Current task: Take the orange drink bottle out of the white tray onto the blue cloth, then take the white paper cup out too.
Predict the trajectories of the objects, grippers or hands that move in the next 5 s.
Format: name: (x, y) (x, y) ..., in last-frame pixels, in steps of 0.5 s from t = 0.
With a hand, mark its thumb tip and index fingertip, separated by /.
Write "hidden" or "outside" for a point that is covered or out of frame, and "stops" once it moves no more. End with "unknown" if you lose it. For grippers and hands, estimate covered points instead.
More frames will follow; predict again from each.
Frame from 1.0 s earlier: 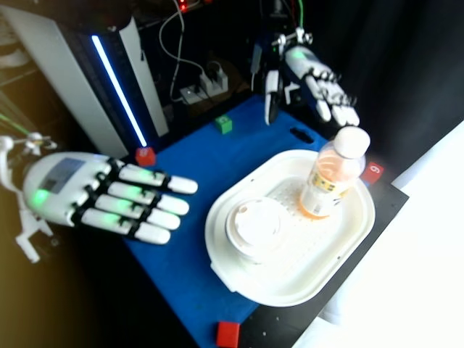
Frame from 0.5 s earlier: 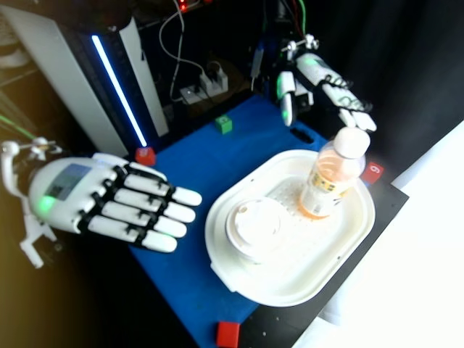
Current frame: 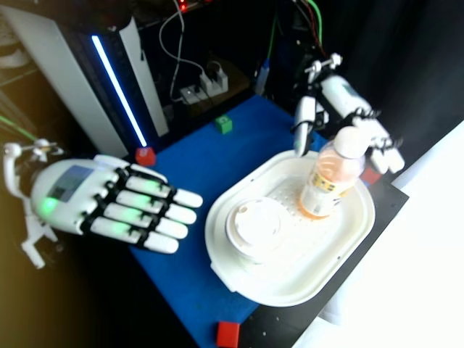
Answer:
orange drink bottle: (332, 175) (328, 180) (317, 169) (281, 115) (261, 105) (258, 128) stops
white paper cup: (257, 231) (257, 231) (257, 231) (257, 231) (257, 231) (257, 231) (257, 231) (257, 231) (257, 231) (254, 226) (232, 183)
left robot hand: (165, 180)/(199, 201) (164, 181)/(200, 199) (163, 182)/(200, 199) (162, 183)/(201, 199) (163, 183)/(201, 199) (166, 181)/(206, 195) (191, 172)/(235, 175) (251, 181)/(301, 175) (254, 199)/(311, 218) (245, 203)/(299, 211) (221, 159)/(270, 144)
right robot hand: (299, 154)/(382, 170) (299, 179)/(382, 204) (290, 170)/(350, 185) (265, 114)/(307, 119) (253, 92)/(287, 103) (250, 98)/(286, 122) (243, 96)/(298, 112) (258, 86)/(318, 90) (259, 87)/(320, 86) (260, 87)/(320, 86) (262, 87)/(322, 84)

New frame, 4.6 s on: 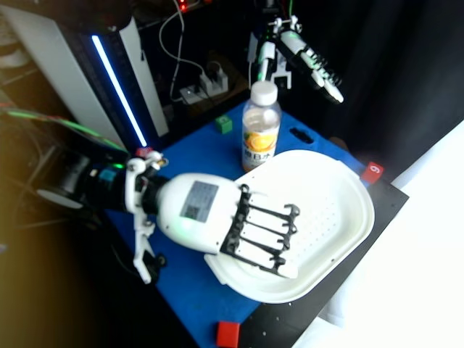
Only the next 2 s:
white paper cup: (253, 225) (227, 172) (197, 149) (187, 170) (190, 178)
left robot hand: (243, 203)/(296, 207) (216, 149)/(264, 128) (185, 127)/(227, 98) (177, 152)/(223, 132) (177, 149)/(221, 129)
right robot hand: (260, 87)/(320, 86) (263, 87)/(323, 83) (266, 87)/(325, 81) (268, 87)/(328, 80) (269, 88)/(329, 80)

